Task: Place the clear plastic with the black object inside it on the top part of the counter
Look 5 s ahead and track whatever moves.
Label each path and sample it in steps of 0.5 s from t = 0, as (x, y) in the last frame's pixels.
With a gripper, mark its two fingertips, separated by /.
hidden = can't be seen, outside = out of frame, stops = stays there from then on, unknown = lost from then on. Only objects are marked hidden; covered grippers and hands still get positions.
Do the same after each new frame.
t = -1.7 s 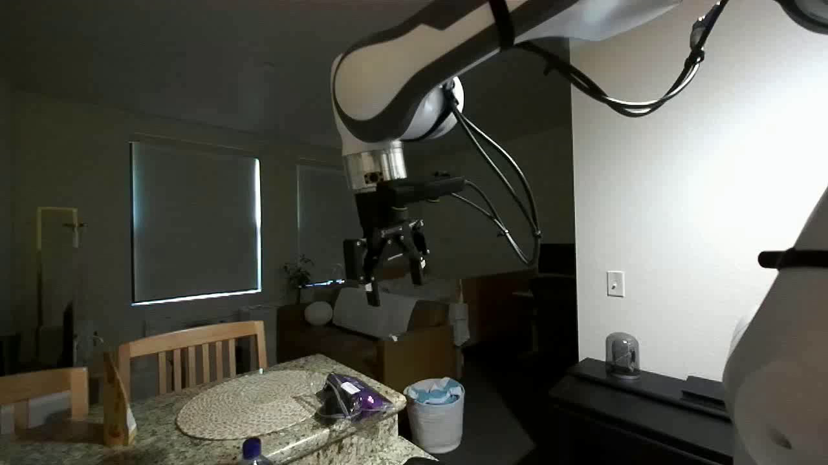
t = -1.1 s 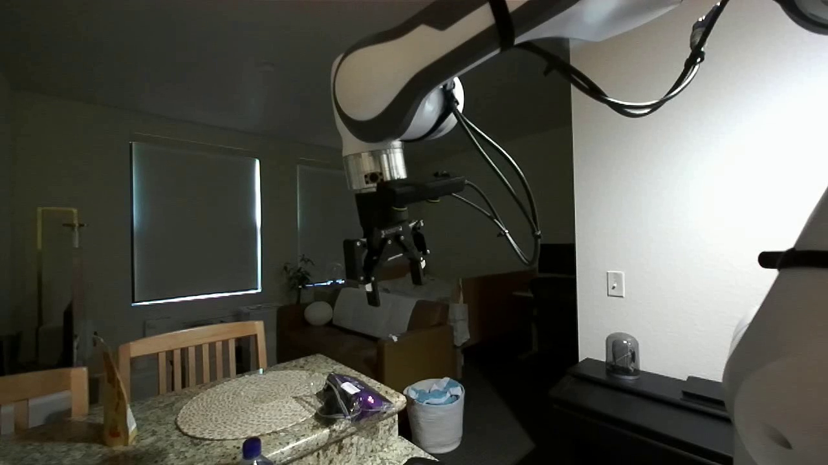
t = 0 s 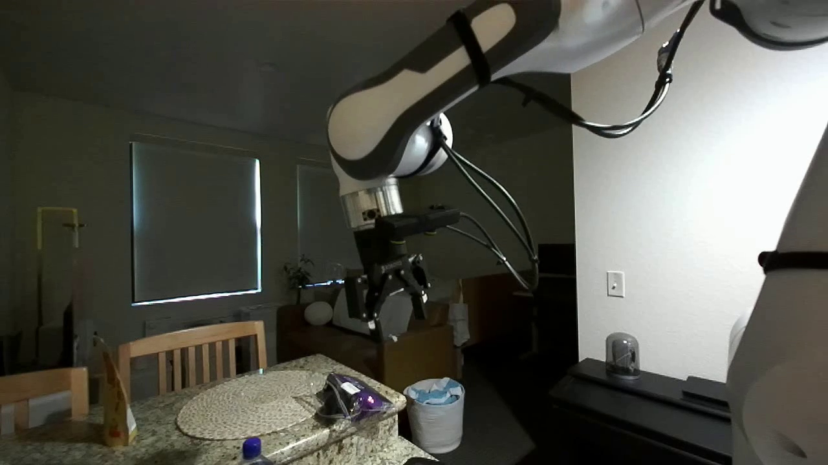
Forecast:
gripper: (421, 318)/(381, 340) (452, 383)/(412, 411) (454, 389)/(415, 417) (447, 429)/(405, 457) outside outside outside outside outside outside outside

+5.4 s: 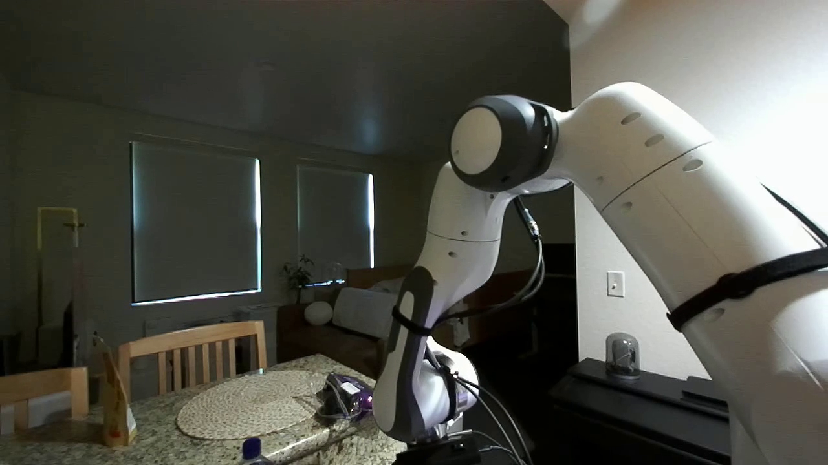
clear plastic bag with black object: hidden hidden hidden hidden hidden hidden hidden (414, 406) (365, 379) (340, 367) (331, 366)
gripper: outside outside outside outside outside (435, 456)/(432, 457) (420, 435)/(417, 436) (409, 418)/(407, 418) (347, 375)/(345, 375) (320, 380)/(317, 381) (314, 379)/(312, 379)

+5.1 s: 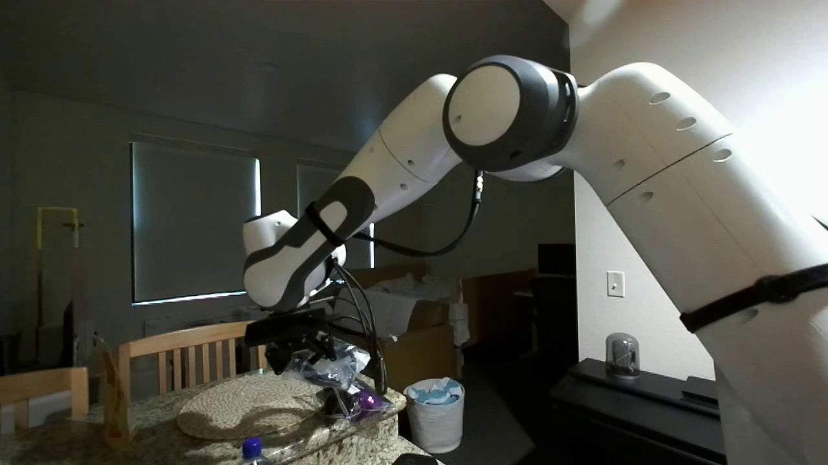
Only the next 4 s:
clear plastic bag with black object: (330, 366) (294, 364) (286, 378) (279, 399) (265, 413) (255, 424) stops
gripper: (310, 377)/(308, 378) (275, 376)/(273, 377) (274, 383)/(272, 384) (278, 377)/(262, 383) (282, 363)/(248, 376) (273, 351)/(232, 368) (284, 352)/(242, 369) (332, 375)/(290, 391) (374, 382)/(333, 402)

